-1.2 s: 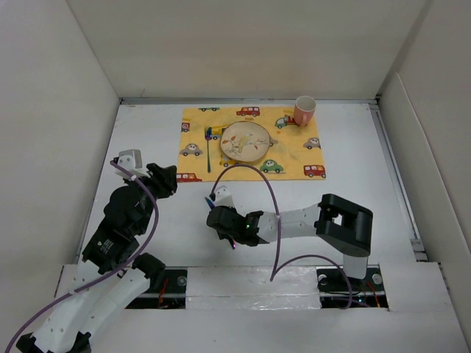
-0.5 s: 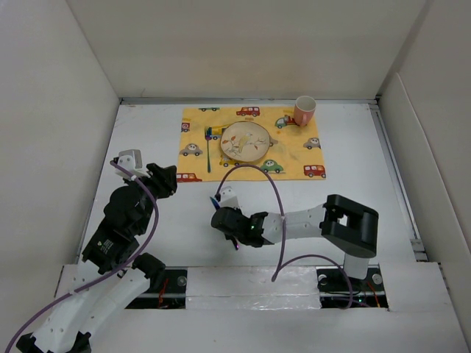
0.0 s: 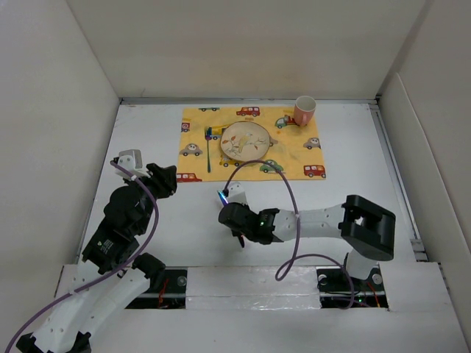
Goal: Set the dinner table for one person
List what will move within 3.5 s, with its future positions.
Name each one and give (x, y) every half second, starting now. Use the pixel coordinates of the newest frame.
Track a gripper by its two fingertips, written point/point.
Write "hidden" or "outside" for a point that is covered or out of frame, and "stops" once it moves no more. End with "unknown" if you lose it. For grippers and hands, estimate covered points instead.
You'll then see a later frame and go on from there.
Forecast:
iridescent table knife: (232, 218) (255, 183) (275, 154) (284, 139) stops
robot's left gripper: (163, 167)/(174, 166) (164, 167)/(174, 166) (164, 167)/(175, 166) (164, 167)/(175, 165) (164, 167)/(174, 165) (164, 167)/(175, 165) (159, 168)/(180, 164) (149, 168)/(172, 164)
robot's right gripper: (233, 222)/(235, 221) (251, 193)/(253, 192) (279, 150)/(281, 150) (285, 137)/(287, 137) (283, 133)/(285, 133) (283, 140)/(287, 140) (281, 127)/(297, 127) (310, 145)/(337, 142)

